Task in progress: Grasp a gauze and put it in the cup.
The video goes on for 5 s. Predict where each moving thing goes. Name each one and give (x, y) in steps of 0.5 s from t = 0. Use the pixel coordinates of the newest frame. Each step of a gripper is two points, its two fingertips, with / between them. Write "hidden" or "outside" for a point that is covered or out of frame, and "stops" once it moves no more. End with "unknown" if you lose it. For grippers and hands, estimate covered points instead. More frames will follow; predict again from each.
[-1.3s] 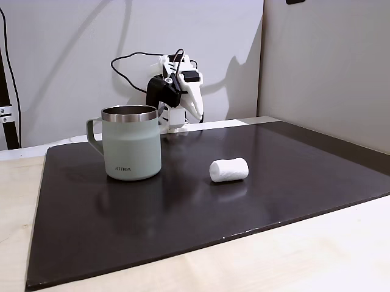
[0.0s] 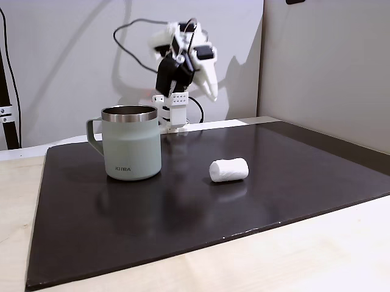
white gauze roll: (229, 170) (229, 170) (229, 170) (229, 170) (229, 170) (227, 168) (226, 159) (228, 122) (217, 85) (177, 84) (137, 83)
white robot gripper: (215, 100)/(213, 100) (220, 113)/(215, 113) (226, 127)/(219, 127) (225, 153)/(219, 150) (233, 173)/(224, 167) (231, 175)/(225, 170) (228, 166)/(224, 162) (230, 130)/(227, 126) (218, 94)/(216, 91) (177, 92)/(177, 89) (135, 90)/(139, 88)

